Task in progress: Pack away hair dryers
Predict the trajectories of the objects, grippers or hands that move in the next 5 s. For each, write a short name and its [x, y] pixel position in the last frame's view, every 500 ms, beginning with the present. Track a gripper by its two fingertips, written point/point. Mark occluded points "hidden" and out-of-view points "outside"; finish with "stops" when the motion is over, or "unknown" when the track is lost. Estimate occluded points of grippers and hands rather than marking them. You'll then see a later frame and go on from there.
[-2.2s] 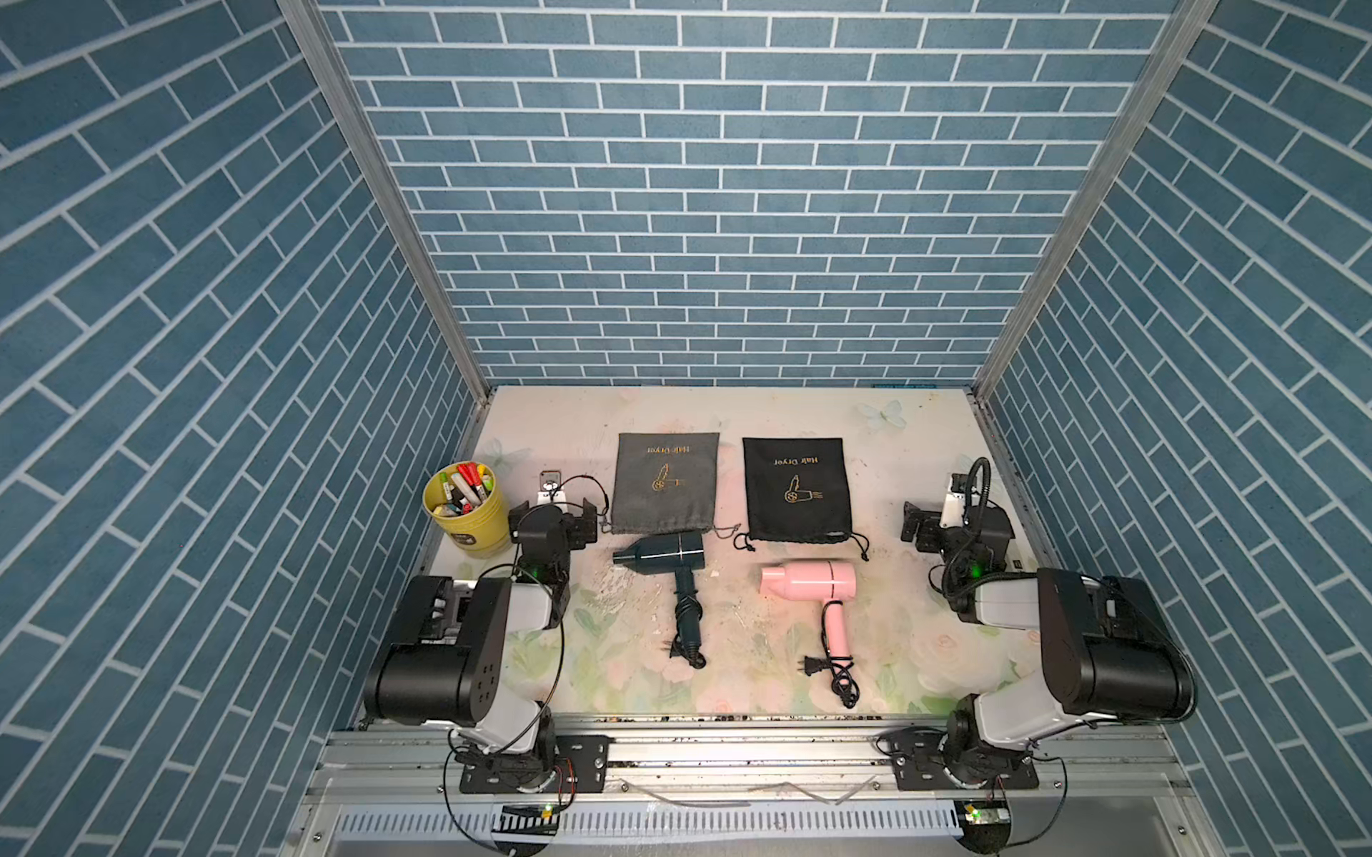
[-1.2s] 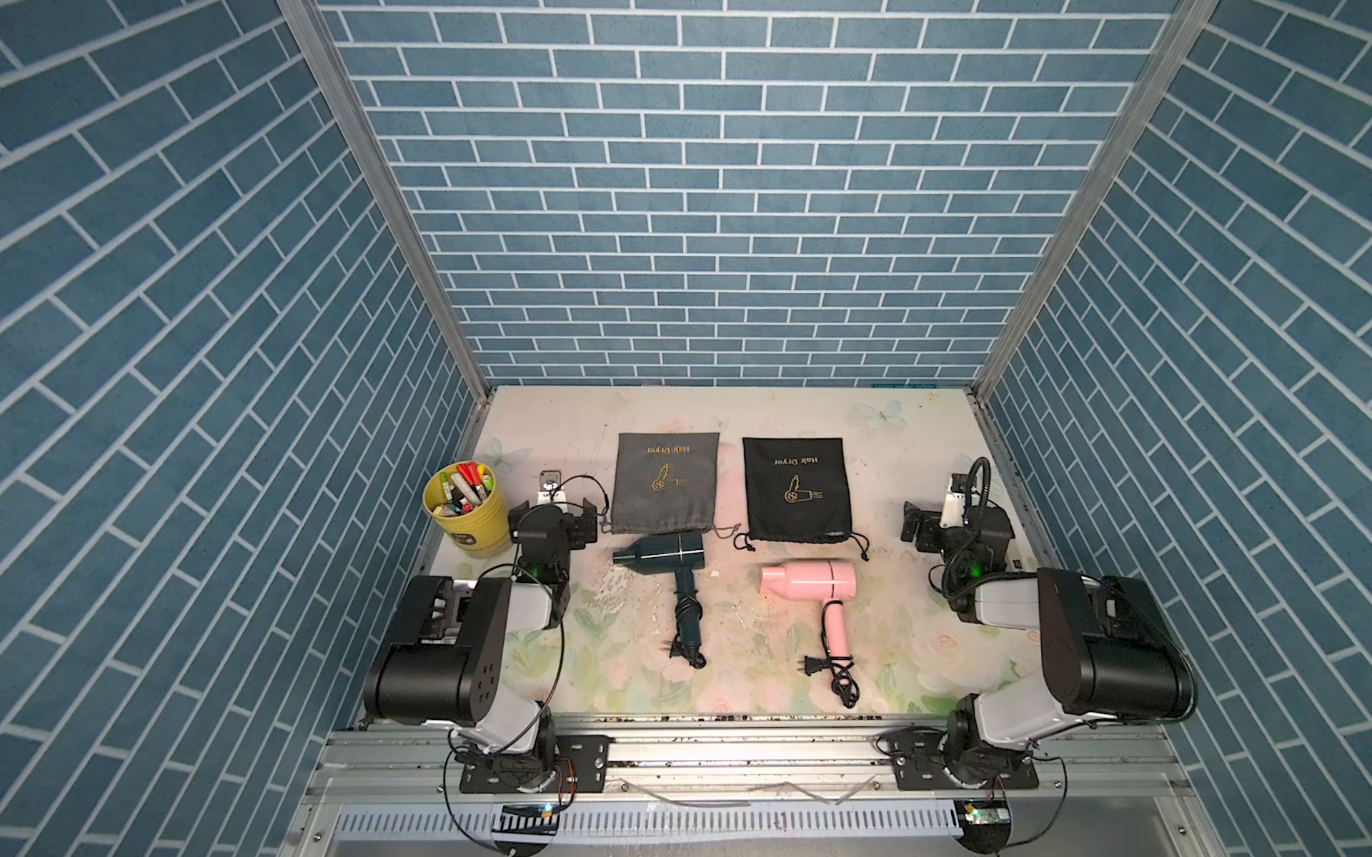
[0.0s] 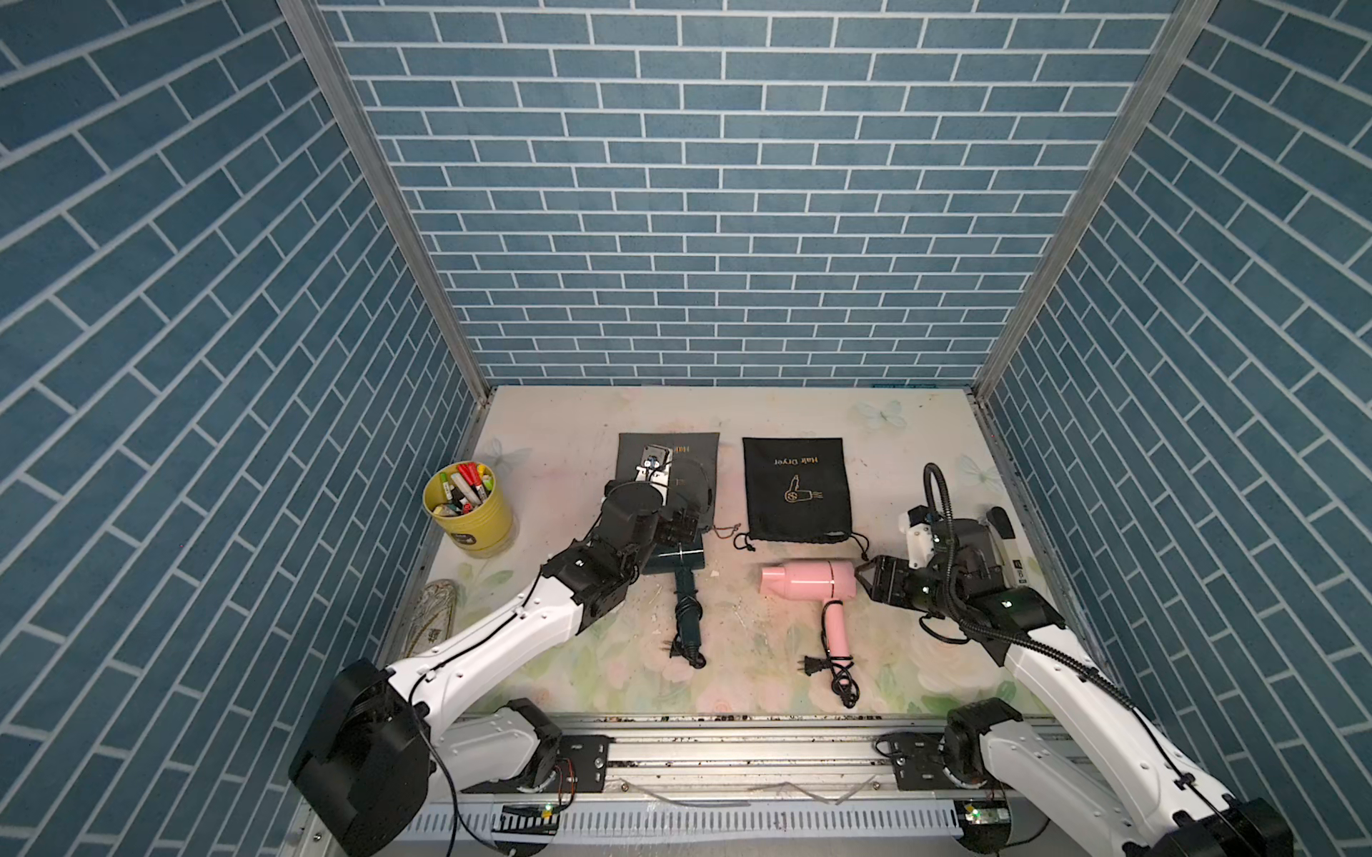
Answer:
pink hair dryer: [821, 604] [821, 604] [821, 604] [822, 602] [820, 588] [812, 563] [804, 549] [798, 542] [793, 540] [793, 538] [794, 525]
robot's left gripper: [638, 481]/[694, 495] [664, 487]/[717, 504] [671, 490]/[724, 509] [675, 490]/[728, 508] [696, 488]/[746, 510] [751, 465]/[785, 494] [768, 499]/[791, 527] [775, 509]/[793, 533] [783, 513]/[797, 533] [784, 516]/[796, 532] [780, 503]/[796, 517]
robot's right gripper: [857, 571]/[887, 577] [825, 627]/[856, 627] [822, 635]/[852, 634] [825, 631]/[842, 631] [832, 620]/[848, 618] [828, 586]/[844, 578] [824, 572]/[837, 560] [814, 565]/[827, 553] [811, 562]/[823, 549] [812, 559]/[825, 546] [819, 549]/[848, 527]

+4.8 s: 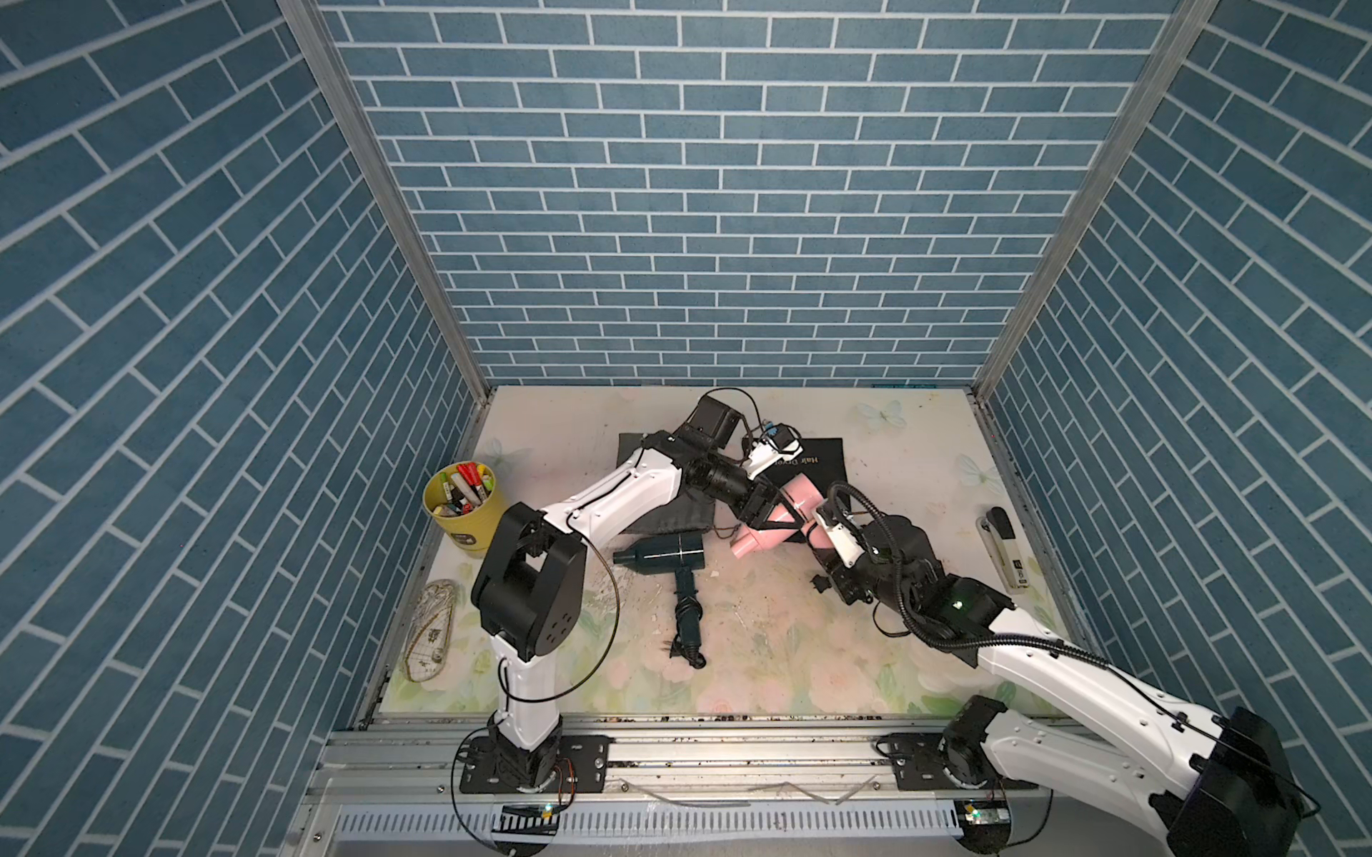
robot's left gripper: [787, 507]/[801, 522] [772, 495]/[790, 508] [773, 490]/[791, 505] [774, 493]/[792, 509] [776, 493]/[793, 507] [776, 490]/[794, 502] [778, 490]/[796, 498] [789, 471]/[810, 481] [791, 477]/[812, 489] stops

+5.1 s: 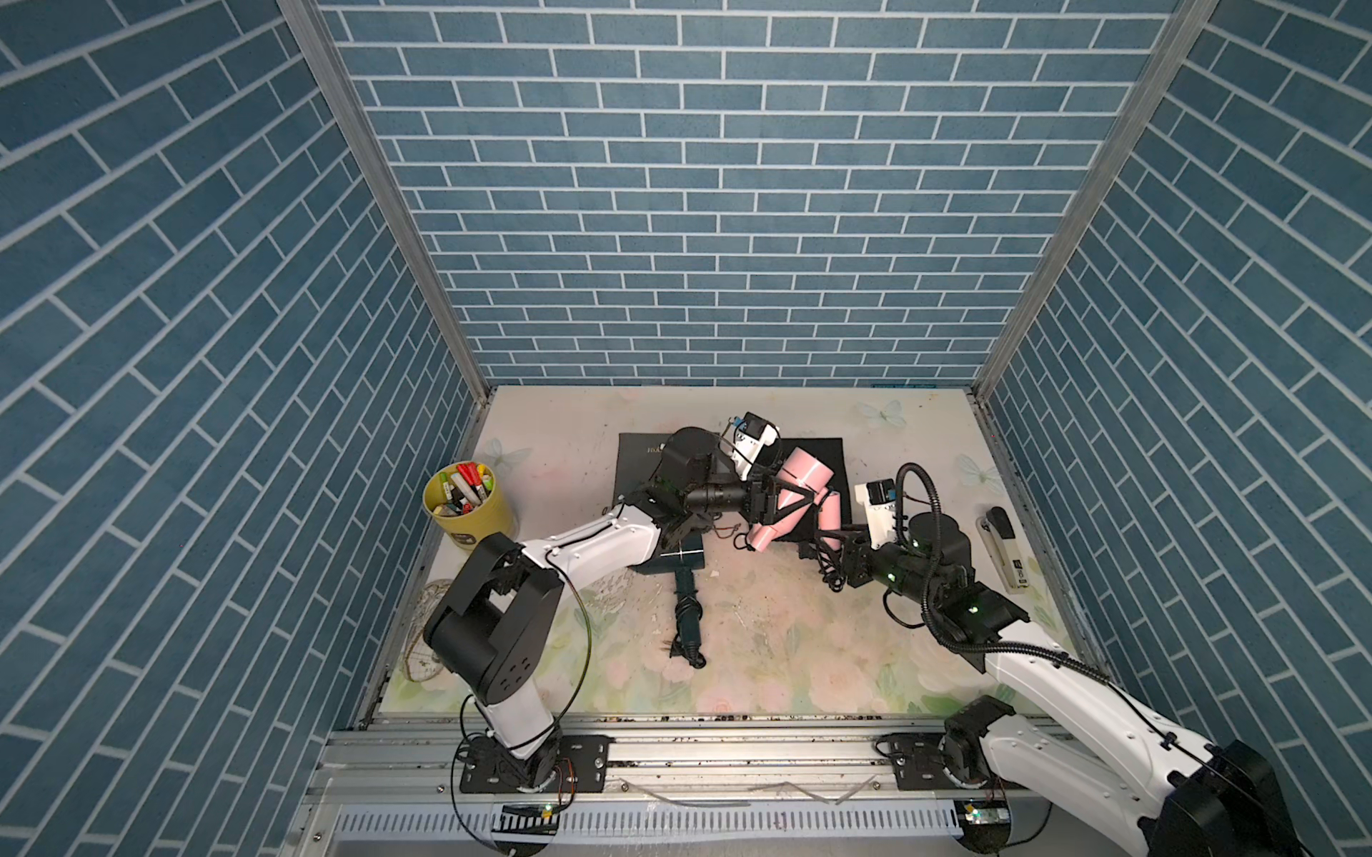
robot's right gripper: [816, 535]/[830, 530] [812, 522]/[826, 518] [808, 499]/[821, 499] [810, 507]/[827, 507] [820, 520]/[839, 514] [830, 513]/[845, 507] [821, 513]/[829, 509] stops

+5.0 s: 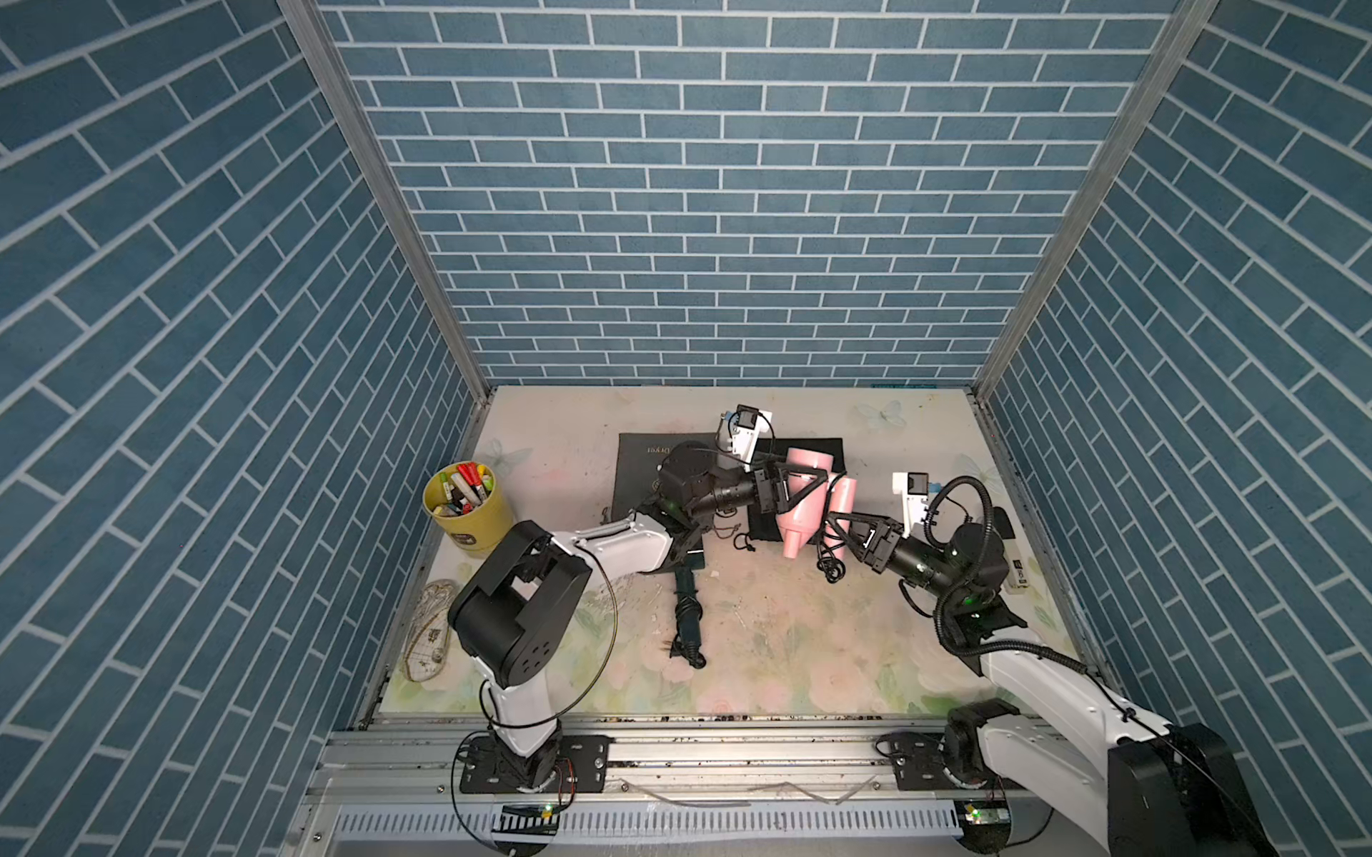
pink hair dryer: [817, 506] [838, 497] [871, 509] [888, 519] [889, 526] [888, 527] [888, 527] [886, 529] [881, 538] [854, 553] [841, 559]
robot's left gripper: [804, 464]/[825, 475] [756, 454]/[797, 470] [746, 485]/[782, 516] [768, 507]/[788, 536] [775, 524]/[791, 550] [771, 526]/[784, 545] [771, 532]/[781, 547] [776, 538]/[780, 543] [781, 538]/[782, 539] [791, 500]/[792, 501] [803, 485]/[804, 487]
robot's right gripper: [830, 515]/[835, 514] [850, 507]/[854, 510] [886, 517]/[890, 527] [901, 529]/[904, 541] [900, 533]/[903, 546] [898, 536]/[901, 548] [898, 535]/[901, 547] [898, 535]/[901, 547] [895, 546]/[899, 557] [865, 555]/[872, 562] [851, 563]/[862, 568]

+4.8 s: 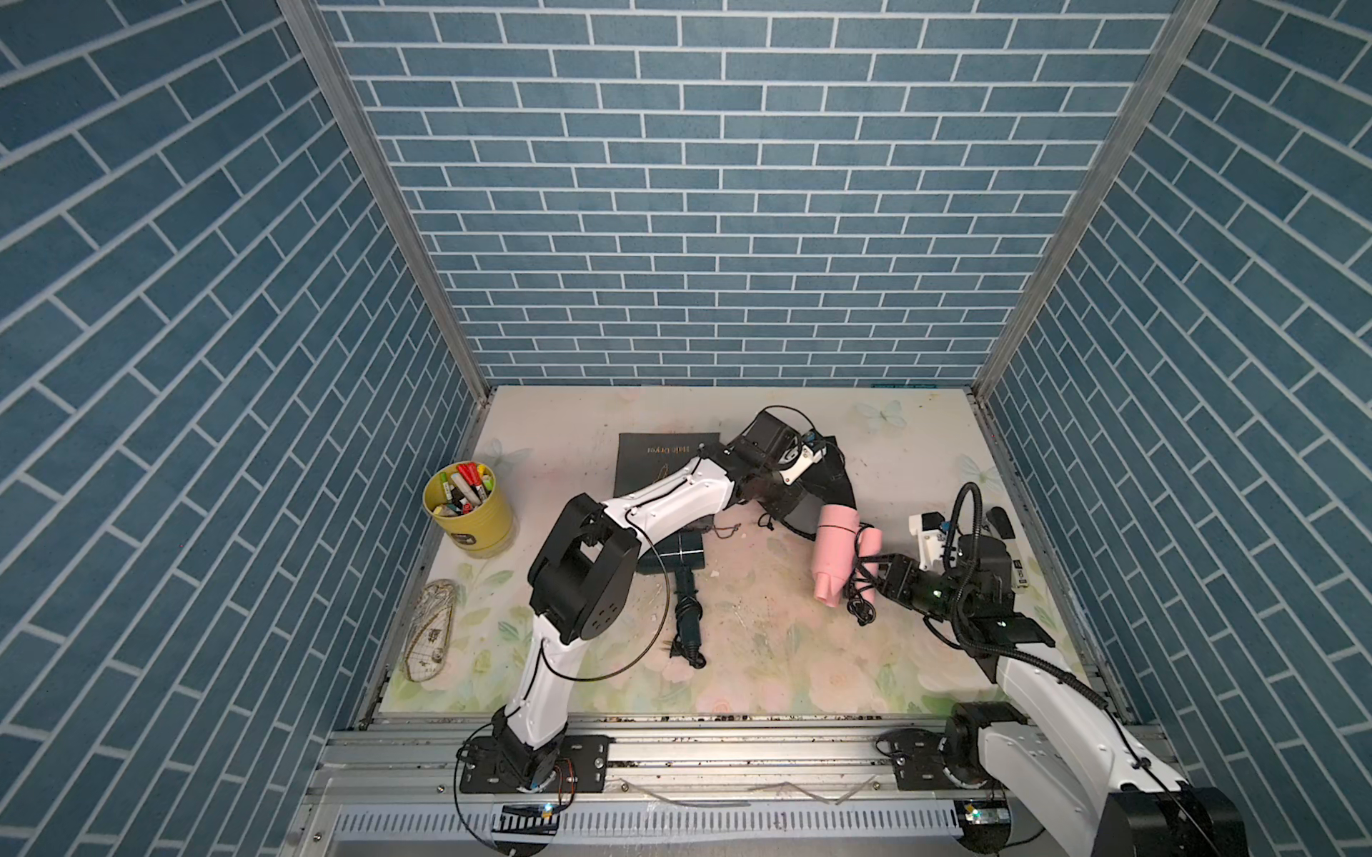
pink hair dryer: [845, 557] [836, 561] [835, 557] [832, 552] [835, 539] [839, 527] [840, 519] [841, 513] [845, 508] stops
black drawstring bag: [808, 484] [821, 478] [822, 479] [822, 483] [825, 491] stops
robot's left gripper: [794, 494]/[795, 495] [815, 487]/[816, 489] [837, 502]/[838, 504] [838, 510]/[839, 512] [835, 520]/[836, 521] [833, 525]/[834, 527] [830, 532]/[831, 533] [834, 539]/[835, 540] [845, 545]/[846, 547] [858, 547]/[859, 548] [860, 546]/[861, 548]
robot's right gripper: [856, 562]/[866, 568] [847, 564]/[859, 568] [845, 560]/[859, 563] [840, 557]/[854, 561] [849, 542]/[860, 547] [858, 535]/[867, 543] [865, 525]/[871, 535] [870, 521]/[875, 532] [874, 516]/[878, 529] [872, 512]/[877, 525] [867, 501]/[872, 514]

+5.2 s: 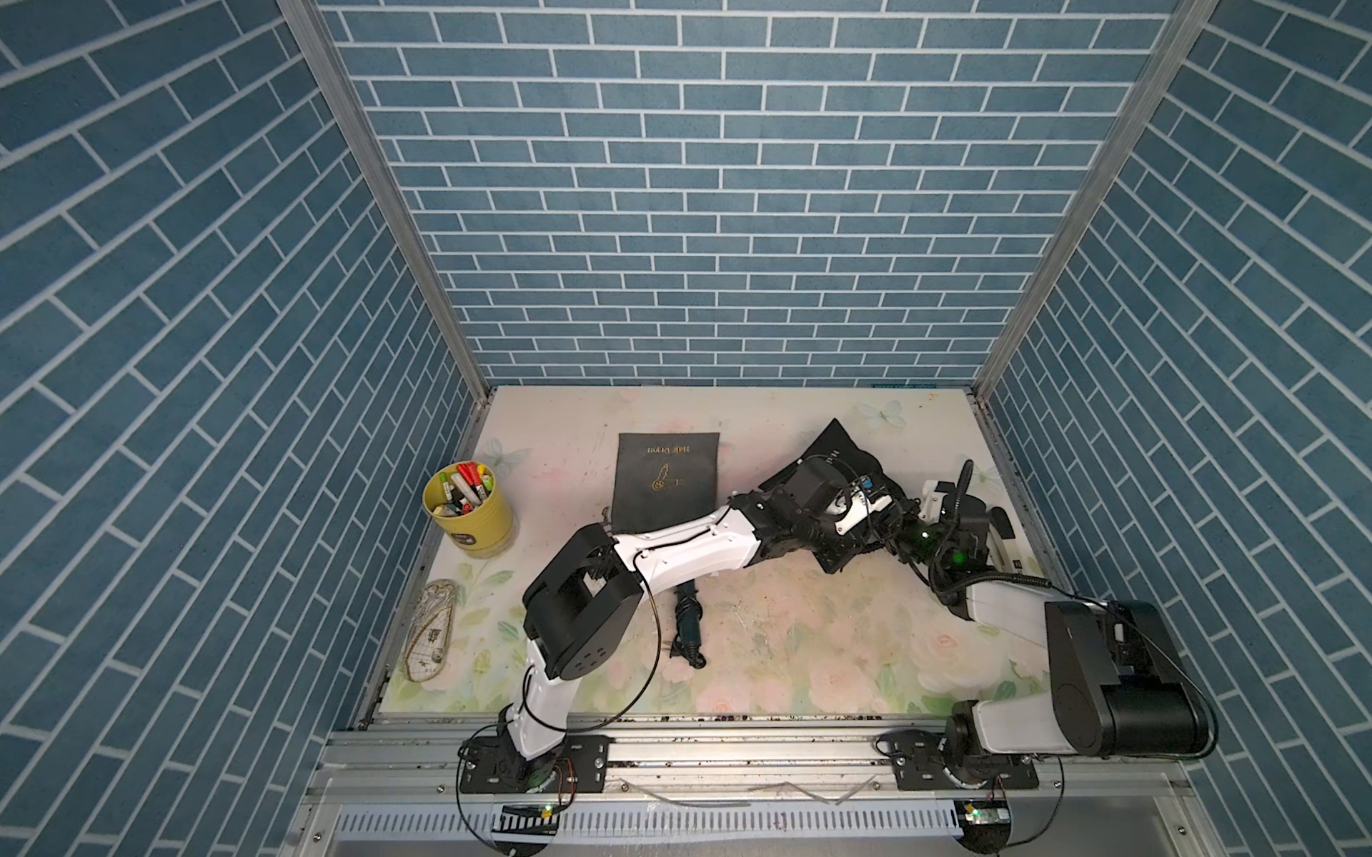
robot's left gripper: [864, 544]/[865, 545] [868, 537]/[869, 538] [862, 531]/[864, 533] [856, 532]/[857, 533] [847, 526]/[849, 528] [832, 520]/[834, 521] stops
robot's right gripper: [866, 500]/[871, 513] [861, 491]/[866, 504] [853, 502]/[858, 515] [848, 510]/[854, 523] [847, 516]/[853, 530] [845, 512]/[855, 535] [863, 506]/[871, 529] [920, 533]/[920, 561] [914, 523]/[910, 550] [898, 513]/[895, 539] [890, 518]/[888, 534]

